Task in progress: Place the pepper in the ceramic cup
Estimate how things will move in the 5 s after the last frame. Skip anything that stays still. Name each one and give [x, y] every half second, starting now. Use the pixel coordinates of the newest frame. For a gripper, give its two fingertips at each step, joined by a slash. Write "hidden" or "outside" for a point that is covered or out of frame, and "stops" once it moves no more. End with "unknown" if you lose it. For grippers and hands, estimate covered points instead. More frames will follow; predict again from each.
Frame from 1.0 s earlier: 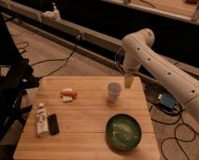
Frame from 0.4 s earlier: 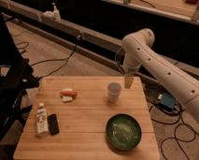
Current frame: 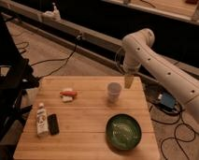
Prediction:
robot's right gripper: [128, 89]/[128, 71] [128, 89]/[128, 71] [127, 87]/[128, 69] [116, 82]/[118, 64] [90, 82]/[92, 65] [89, 83]/[91, 65] [84, 89]/[87, 73] [77, 94]/[80, 79] [73, 100]/[76, 84] [74, 101]/[77, 87] [75, 94]/[76, 91]

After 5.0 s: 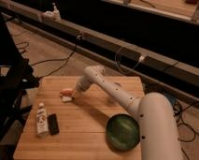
red chili pepper: [69, 92] [69, 87] [80, 78] [91, 74] [100, 74] [108, 74] [117, 77] [123, 83] [123, 88] [118, 90] [114, 92]
robot's right gripper: [75, 94]/[76, 91] [76, 89]/[76, 88] [86, 81]/[87, 80] [104, 77]/[104, 76] [115, 78]/[115, 77] [115, 78]/[115, 77] [124, 81]/[125, 80] [131, 88]/[131, 87] [129, 96]/[131, 88] [127, 98]/[131, 85] [127, 98]/[131, 85]

